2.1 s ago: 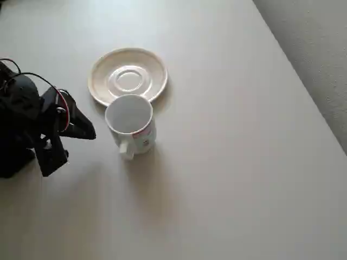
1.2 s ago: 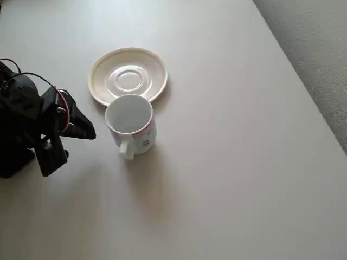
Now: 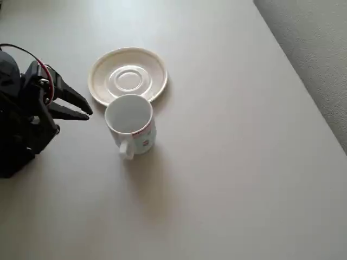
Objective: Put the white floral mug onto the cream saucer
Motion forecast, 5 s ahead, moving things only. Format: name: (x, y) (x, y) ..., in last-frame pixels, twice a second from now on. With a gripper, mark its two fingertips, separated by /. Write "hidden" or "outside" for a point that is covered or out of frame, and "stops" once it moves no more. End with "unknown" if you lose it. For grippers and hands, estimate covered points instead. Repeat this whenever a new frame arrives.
white floral mug: (131, 126) (131, 126) (130, 126) (128, 126) (123, 123) (116, 97) (116, 67) (117, 60) (124, 61) (125, 65) (123, 64)
black robot gripper: (92, 113)/(88, 118) (112, 107)/(93, 117) (126, 126)/(106, 133) (124, 133)/(110, 138) (114, 130)/(107, 134) (104, 97)/(98, 101) (101, 64)/(95, 68) (105, 57)/(99, 61) (112, 58)/(106, 62) (114, 61)/(108, 65) (113, 60)/(107, 65)

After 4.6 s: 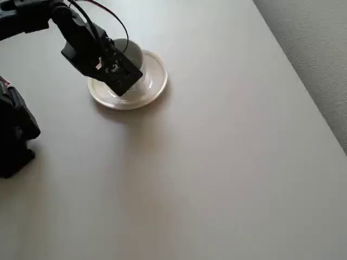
black robot gripper: (114, 62)/(108, 66) (113, 60)/(106, 65) (113, 55)/(104, 62) (113, 47)/(101, 55) (97, 66)/(95, 71) (95, 131)/(93, 134) (94, 135)/(92, 138) stops

